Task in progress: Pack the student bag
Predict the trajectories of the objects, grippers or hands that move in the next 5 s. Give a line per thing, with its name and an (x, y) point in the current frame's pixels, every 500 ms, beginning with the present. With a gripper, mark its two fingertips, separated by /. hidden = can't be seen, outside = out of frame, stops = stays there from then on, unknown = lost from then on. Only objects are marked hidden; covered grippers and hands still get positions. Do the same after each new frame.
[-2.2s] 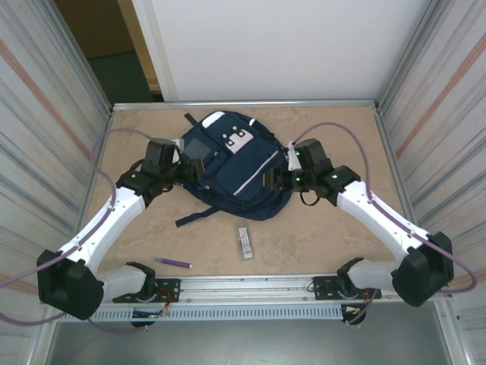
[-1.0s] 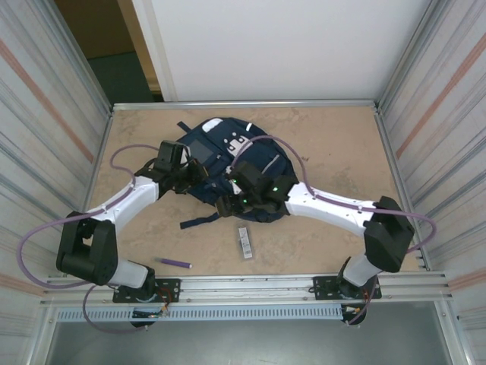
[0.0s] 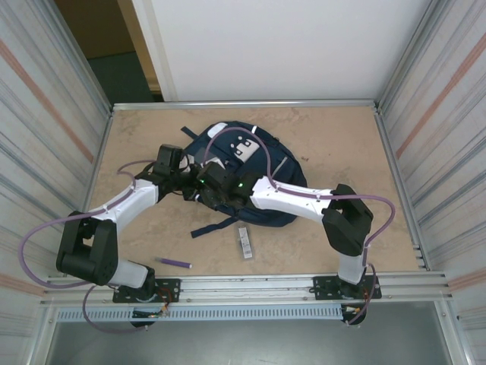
robot's left gripper: (209, 182)/(211, 181) (212, 183)/(213, 183) (208, 186)/(212, 182) (207, 196)/(212, 191) (215, 187)/(215, 187) (216, 187)/(216, 187) (217, 186)/(217, 186) (216, 188)/(216, 188) (215, 190)/(215, 190) (207, 186)/(207, 186) (185, 171)/(192, 167)
robot's right gripper: (207, 190)/(223, 182) (220, 186)/(233, 182) (214, 198)/(228, 192) (216, 208)/(230, 201) (223, 197)/(239, 197) (236, 192)/(247, 201) (230, 193)/(236, 198) (232, 196)/(233, 197) (237, 200)/(237, 201) (261, 210)/(261, 210) (253, 207)/(253, 207)

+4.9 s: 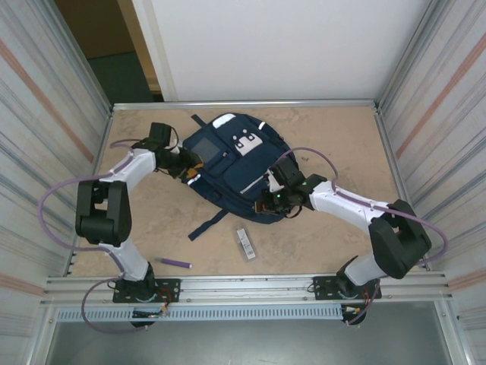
robot's left gripper: (190, 171)/(196, 166) (203, 195)/(210, 190) (214, 195)/(222, 191) (215, 196)/(223, 192) (226, 191)/(231, 189) (231, 189)/(232, 189) (234, 170)/(235, 170) stops
robot's right gripper: (256, 207)/(256, 207) (239, 204)/(239, 204) (240, 216)/(249, 215) (238, 212)/(247, 211) (254, 194)/(265, 194) (255, 201)/(267, 201) (256, 196)/(270, 196) (259, 193)/(273, 190) (258, 193)/(268, 190) (256, 198)/(262, 195) (258, 195)/(259, 195)

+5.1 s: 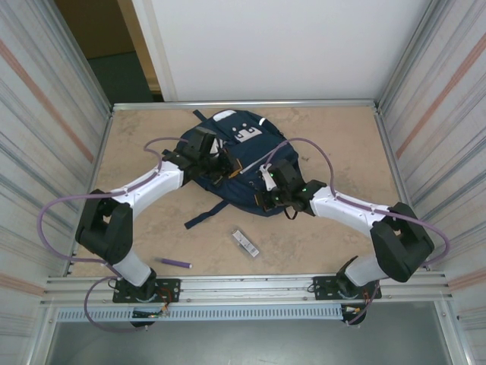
navy blue backpack: (238, 162) (233, 161) (228, 159) (223, 159) (223, 164) (224, 169) (231, 163) (238, 158) (242, 161) (241, 165) (241, 160)
robot's left gripper: (233, 166)/(233, 166) (221, 167)/(221, 167) (205, 168)/(206, 167) (203, 188)/(212, 182) (211, 193)/(220, 186) (208, 206)/(219, 195) (214, 188)/(215, 188) (204, 178)/(205, 178) (190, 191)/(198, 184) (201, 191)/(205, 187) (193, 179)/(193, 179)
robot's right gripper: (259, 193)/(259, 193) (263, 194)/(263, 194) (264, 189)/(264, 189) (246, 198)/(246, 198) (240, 202)/(240, 202) (241, 204)/(241, 204) (245, 199)/(245, 199) (254, 192)/(254, 192) (238, 197)/(238, 197) (228, 203)/(228, 203) (246, 198)/(246, 198)

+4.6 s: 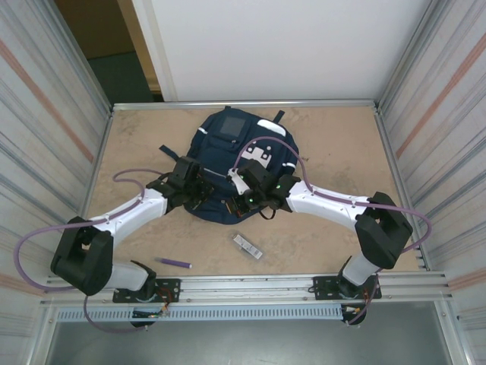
navy blue backpack: (241, 166) (241, 159) (246, 168) (248, 167) (245, 167) (245, 167) (244, 167) (245, 168) (249, 169) stops
robot's left gripper: (202, 189)/(202, 189) (194, 174)/(196, 174) (191, 181)/(199, 176) (208, 185)/(208, 185) (202, 182)/(202, 182) (195, 184)/(203, 180) (197, 182)/(205, 177) (202, 178)/(202, 178) (215, 175)/(215, 175) (218, 173)/(218, 173) (221, 174)/(221, 174)
robot's right gripper: (228, 203)/(228, 203) (242, 196)/(242, 196) (225, 200)/(225, 200) (226, 202)/(226, 202) (267, 197)/(267, 197) (264, 189)/(276, 186) (274, 171)/(302, 168) (250, 201)/(268, 192) (241, 203)/(257, 192) (244, 201)/(257, 193) (243, 200)/(246, 197)

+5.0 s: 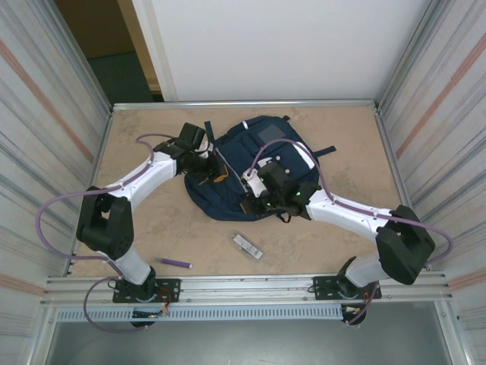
navy blue backpack: (252, 170) (254, 170) (255, 170) (256, 171) (257, 172) (263, 172) (266, 173) stops
robot's left gripper: (220, 174)/(220, 174) (223, 176)/(223, 176) (227, 177)/(227, 177) (227, 176)/(227, 176) (228, 179)/(228, 179) (234, 182)/(234, 182) (236, 183)/(236, 183) (236, 183)/(236, 183) (232, 192)/(239, 195) (242, 187)/(248, 195) (238, 187)/(245, 196)
robot's right gripper: (243, 200)/(246, 197) (240, 204)/(246, 201) (252, 200)/(262, 196) (253, 198)/(253, 198) (236, 207)/(236, 207) (235, 203)/(245, 200) (262, 203)/(269, 191) (258, 201)/(260, 188) (256, 192)/(257, 190) stops

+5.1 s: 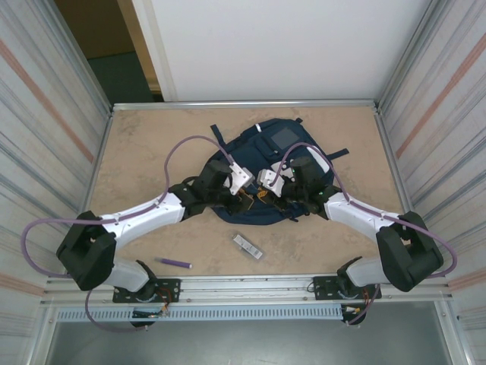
navy blue backpack: (268, 172) (268, 172) (268, 172) (270, 174) (276, 179) (277, 180) (281, 184) (284, 188) (279, 188) (266, 184) (289, 182)
robot's left gripper: (237, 188)/(244, 196) (236, 193)/(240, 199) (234, 195)/(234, 195) (226, 190)/(226, 190) (241, 198)/(241, 198) (218, 183)/(218, 183) (239, 194)/(239, 194) (237, 193)/(237, 193) (226, 184)/(226, 184) (219, 190)/(219, 190) (255, 201)/(255, 201)
robot's right gripper: (258, 190)/(258, 189) (258, 192)/(258, 191) (262, 188)/(262, 186) (261, 193)/(262, 187) (254, 197)/(256, 188) (263, 190)/(264, 188) (249, 192)/(252, 182) (263, 191)/(263, 190) (263, 182)/(263, 181) (245, 169)/(245, 169) (261, 201)/(261, 192)

